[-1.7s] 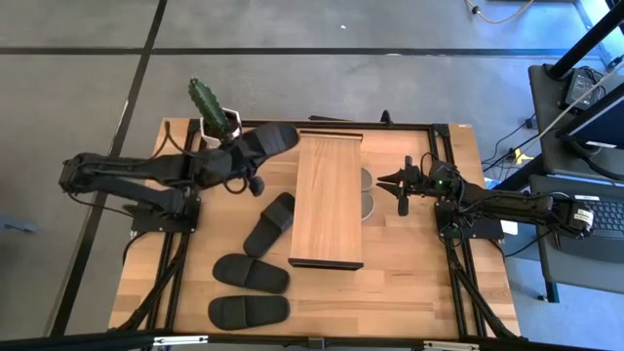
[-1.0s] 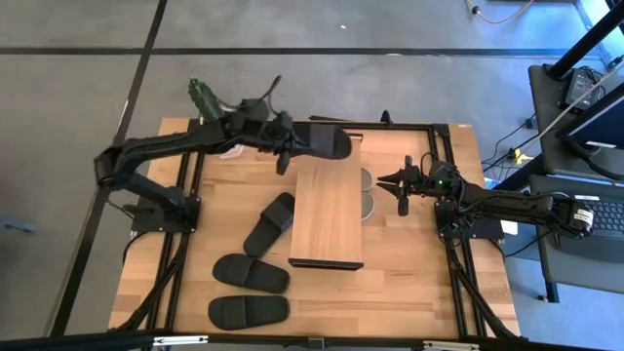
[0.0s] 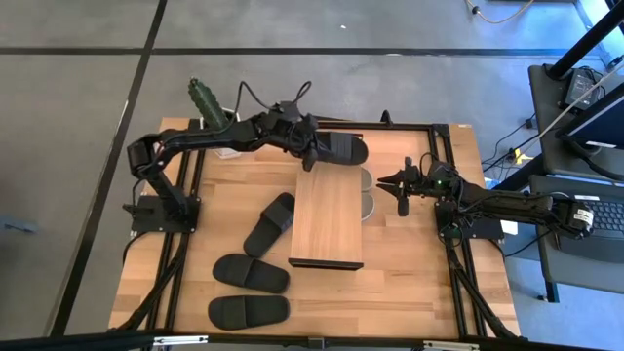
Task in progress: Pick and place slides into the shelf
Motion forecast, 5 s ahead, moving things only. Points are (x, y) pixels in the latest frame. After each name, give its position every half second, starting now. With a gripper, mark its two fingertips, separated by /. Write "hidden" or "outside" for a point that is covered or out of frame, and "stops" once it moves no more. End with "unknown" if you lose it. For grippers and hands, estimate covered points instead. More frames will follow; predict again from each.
robot's left gripper: (334, 154)/(334, 154) (337, 152)/(337, 152) (335, 148)/(336, 149) (336, 149)/(337, 152) (335, 147)/(336, 149) (334, 147)/(336, 153) (331, 148)/(334, 155) (308, 147)/(312, 154) (269, 170)/(271, 182) (269, 205)/(268, 216) (276, 216)/(274, 226)

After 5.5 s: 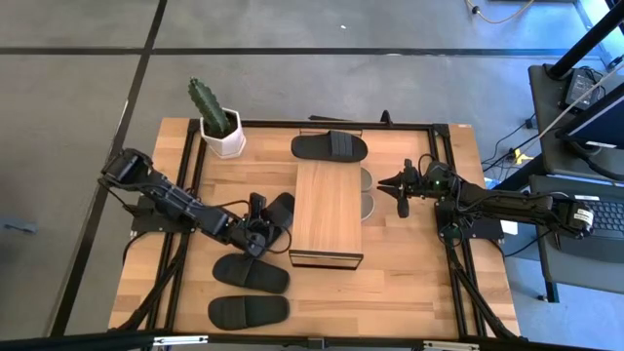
black slide sandal: (270, 224) (270, 225) (269, 226) (270, 222) (256, 199) (270, 178) (289, 177) (308, 176) (321, 176) (327, 174) (331, 172)
robot's left gripper: (275, 212)/(273, 221) (275, 212)/(273, 221) (275, 215)/(274, 217) (274, 208)/(274, 208) (259, 184)/(259, 184) (273, 163)/(273, 163) (305, 176)/(305, 176) (314, 169)/(314, 169) (329, 166)/(329, 166) (336, 164)/(336, 164) (340, 164)/(340, 164)

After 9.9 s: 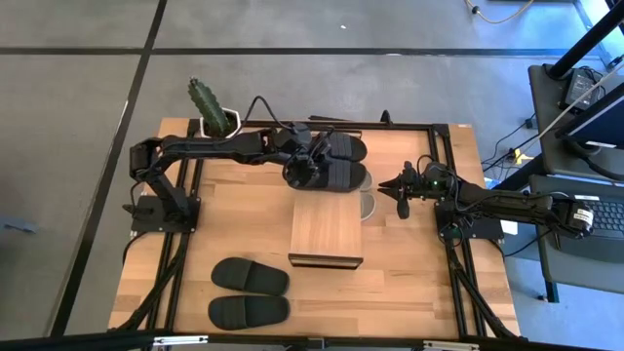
robot's left gripper: (333, 162)/(327, 168) (326, 162)/(320, 169) (305, 169)/(299, 177) (293, 185)/(286, 192) (295, 179)/(288, 186) (299, 172)/(293, 180) (296, 170)/(290, 177) (277, 175)/(274, 185) (277, 222)/(273, 234) (270, 252)/(270, 264) (255, 264)/(260, 273)

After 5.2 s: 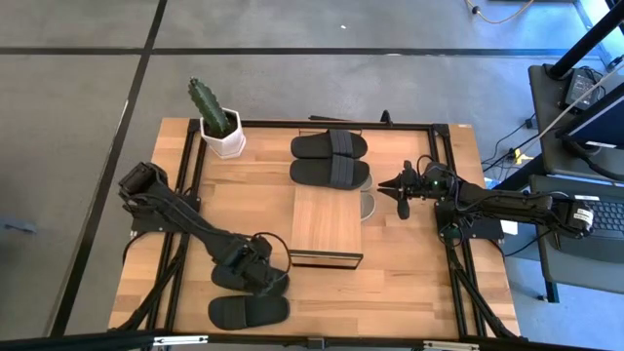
black slide sandal: (249, 277) (248, 277) (244, 275) (238, 274) (238, 274) (237, 274) (234, 273) (228, 271) stops
robot's left gripper: (250, 267)/(256, 275) (241, 267)/(248, 274) (234, 267)/(242, 274) (216, 257)/(224, 264) (231, 264)/(239, 270) (232, 264)/(239, 271) (224, 262)/(232, 269) (216, 262)/(224, 269) (224, 263)/(231, 271) stops

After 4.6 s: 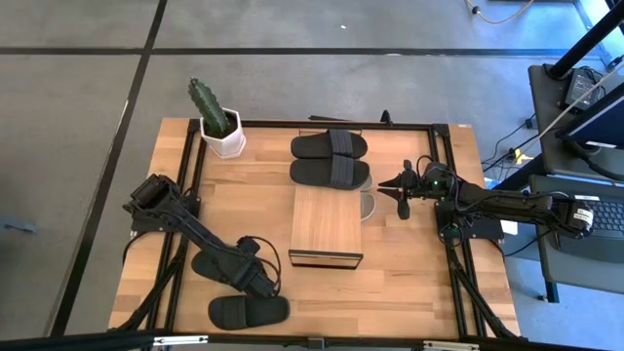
black slide sandal: (228, 271) (228, 271) (228, 270) (227, 269) (228, 268) (233, 267) (237, 266) (240, 277) (260, 299) (279, 293) (295, 247)
robot's left gripper: (227, 262)/(234, 269) (222, 259)/(228, 266) (214, 260)/(220, 267) (216, 260)/(222, 267) (219, 259)/(224, 265) (221, 261)/(221, 261) (230, 251)/(230, 251) (236, 266)/(236, 267) (278, 305)/(278, 306) (297, 279)/(297, 279) (308, 236)/(308, 236)

